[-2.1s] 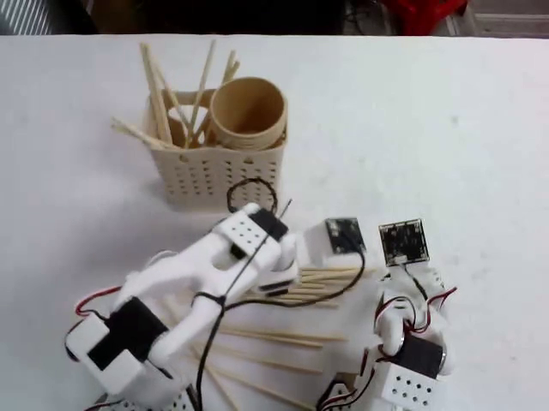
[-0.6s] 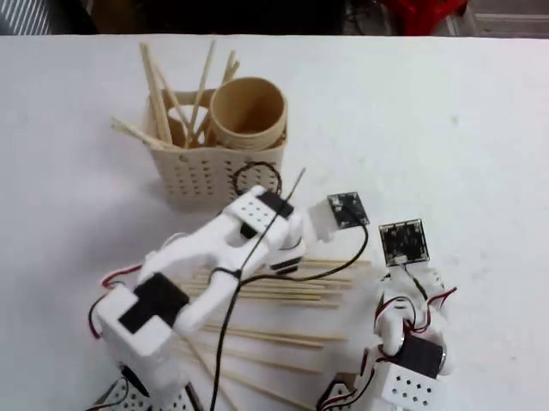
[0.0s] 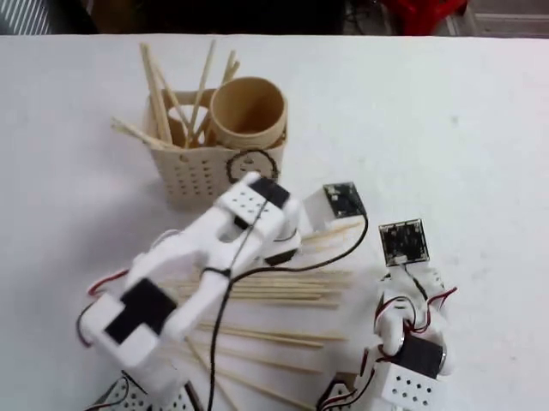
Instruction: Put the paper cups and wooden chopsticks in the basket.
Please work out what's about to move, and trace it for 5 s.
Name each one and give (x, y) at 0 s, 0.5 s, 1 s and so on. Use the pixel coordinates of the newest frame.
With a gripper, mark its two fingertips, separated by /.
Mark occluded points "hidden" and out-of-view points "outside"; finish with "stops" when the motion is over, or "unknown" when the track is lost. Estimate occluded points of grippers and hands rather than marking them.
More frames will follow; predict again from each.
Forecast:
wooden chopstick: (280, 241) (276, 190) (181, 53) (151, 58) (156, 72) (166, 94) (173, 108) stops
wooden chopstick: (271, 248) (268, 199) (178, 58) (154, 60) (159, 74) (169, 95) (176, 109) stops
wooden chopstick: (202, 358) (200, 356) (200, 356) (200, 356) (200, 356) (200, 356) (200, 356) (200, 356) (203, 345) (211, 318) (229, 250)
wooden chopstick: (264, 331) (264, 331) (264, 331) (264, 331) (264, 331) (264, 331) (264, 331) (264, 331) (264, 327) (264, 318) (264, 314)
wooden chopstick: (240, 333) (240, 333) (240, 333) (240, 333) (240, 333) (240, 333) (240, 333) (240, 333) (241, 329) (244, 320) (245, 316)
wooden chopstick: (238, 354) (238, 354) (238, 354) (238, 354) (238, 354) (238, 354) (238, 354) (238, 354) (241, 347) (246, 328) (247, 330)
left gripper: (265, 242)/(267, 250) (257, 197)/(262, 203) (177, 46)/(190, 51) (147, 45)/(157, 44) (150, 63)/(163, 63) (179, 129)/(197, 131) (220, 222)/(232, 237) (204, 306)/(203, 330) (202, 318)/(200, 337) (211, 307)/(210, 318) (225, 248)/(226, 255)

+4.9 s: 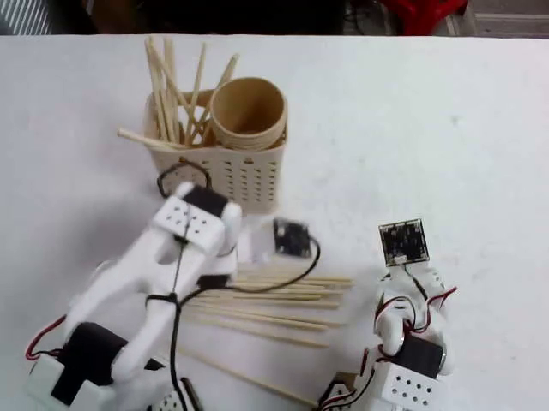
wooden chopstick: (225, 272) (244, 163) (183, 53) (164, 74) (186, 110) stops
left gripper: (223, 269)/(223, 276) (232, 165)/(237, 170) (180, 53)/(193, 55) (157, 72)/(171, 72) (161, 88)/(179, 88) (166, 123)/(182, 123) (171, 158)/(185, 159) (171, 158)/(185, 159) (170, 168)/(185, 169) (217, 196)/(232, 204) (252, 255)/(256, 271)

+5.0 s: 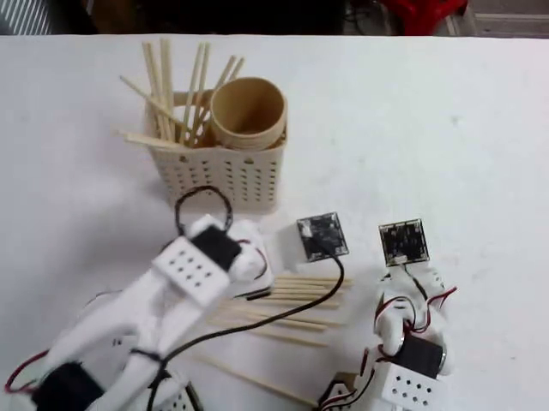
wooden chopstick: (273, 277) (273, 277) (273, 277) (273, 273) (274, 273) (275, 247) (275, 167) (276, 88) (228, 63) (169, 51) (151, 62)
left gripper: (252, 255)/(256, 271) (256, 267)/(257, 283) (254, 263)/(256, 278) (257, 264)/(259, 277) (259, 267)/(260, 277) (260, 241)/(261, 249) (261, 169)/(265, 175) (262, 96)/(269, 102) (218, 66)/(226, 70) (163, 47)/(172, 48) (147, 57)/(156, 57)

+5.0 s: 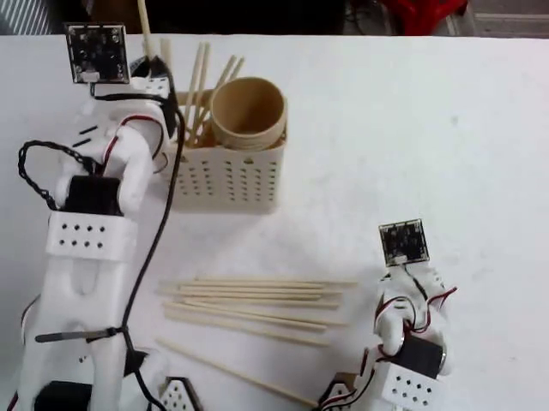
wooden chopstick: (151, 62) (168, 116) stops
left gripper: (147, 57)/(156, 57) (139, 83)/(158, 84) (242, 182)/(252, 196) (245, 229)/(252, 244) (247, 259)/(252, 275) (250, 263)/(255, 278) (253, 266)/(257, 281) (255, 269)/(259, 284) (258, 272)/(261, 287) (262, 280)/(264, 292) (259, 274)/(260, 284)

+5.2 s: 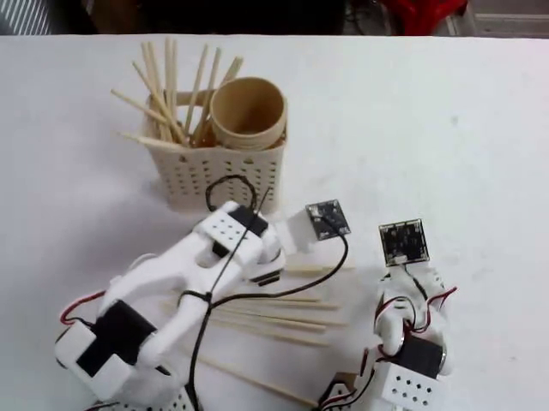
wooden chopstick: (274, 269) (275, 269) (276, 269) (276, 269) (273, 252) (269, 225) (264, 197) (189, 87) (161, 66) (165, 101) (166, 110)
left gripper: (256, 268)/(257, 277) (255, 259)/(258, 275) (256, 262)/(259, 274) (257, 264)/(259, 273) (257, 250)/(259, 256) (256, 223)/(259, 230) (255, 197)/(258, 203) (183, 92)/(192, 94) (157, 64)/(167, 62) (148, 67)/(167, 65) (129, 111)/(152, 112)

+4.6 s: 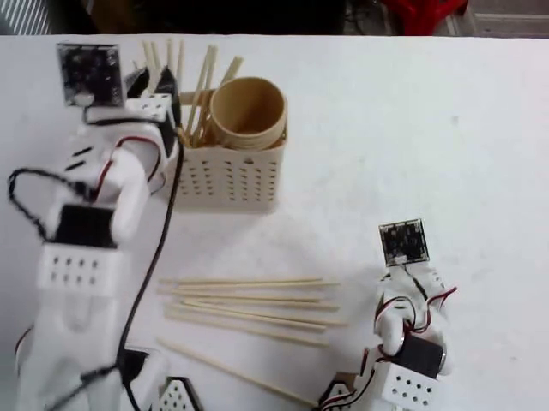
wooden chopstick: (241, 281) (241, 281) (241, 281) (241, 281) (241, 281) (235, 270) (214, 249) (187, 182) (156, 85) (120, 16) (143, 59)
left gripper: (146, 69)/(167, 67) (124, 122)/(148, 123) (239, 223)/(246, 241) (260, 263)/(263, 281) (261, 274)/(262, 286) (257, 263)/(258, 271) (241, 238)/(243, 244) (202, 171)/(209, 176) (151, 78)/(162, 81) (113, 13)/(125, 13) (157, 76)/(174, 80)

